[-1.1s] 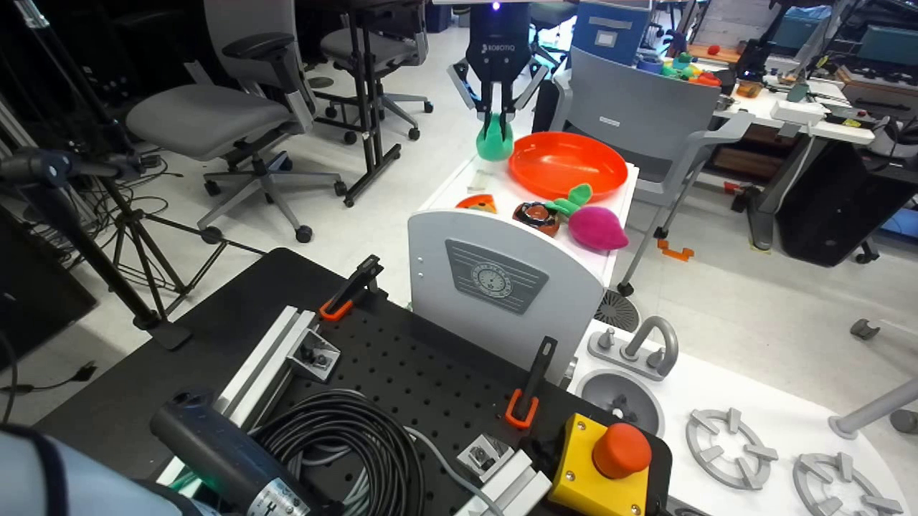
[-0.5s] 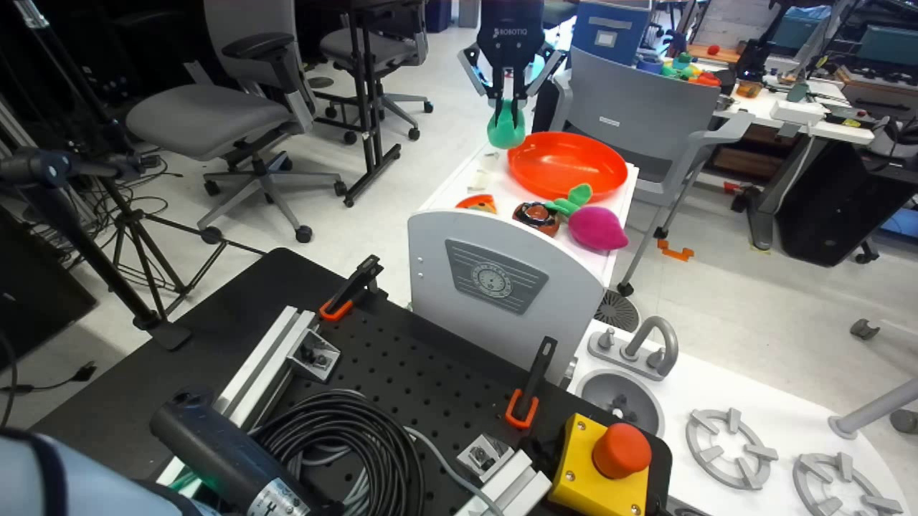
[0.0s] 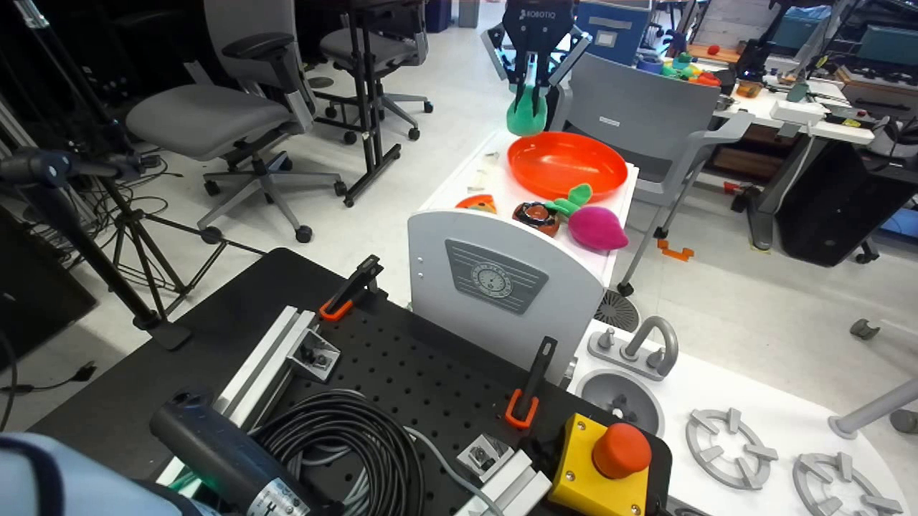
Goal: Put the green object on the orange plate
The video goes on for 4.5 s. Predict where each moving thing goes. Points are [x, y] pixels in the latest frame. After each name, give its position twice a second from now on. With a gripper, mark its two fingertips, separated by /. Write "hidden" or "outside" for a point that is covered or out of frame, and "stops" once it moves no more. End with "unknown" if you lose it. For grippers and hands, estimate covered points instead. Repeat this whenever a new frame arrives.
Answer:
green plush ball: [526, 112] [537, 109] [549, 107] [559, 106] [563, 105] [565, 110] [570, 127] [568, 136] stops
gripper: [533, 115]/[522, 113] [546, 110]/[534, 108] [553, 112]/[542, 109] [567, 109]/[555, 107] [568, 107]/[557, 105] [576, 108]/[549, 102] [595, 103]/[535, 90] [598, 102]/[534, 87] [596, 101]/[532, 87] [569, 119]/[507, 103]

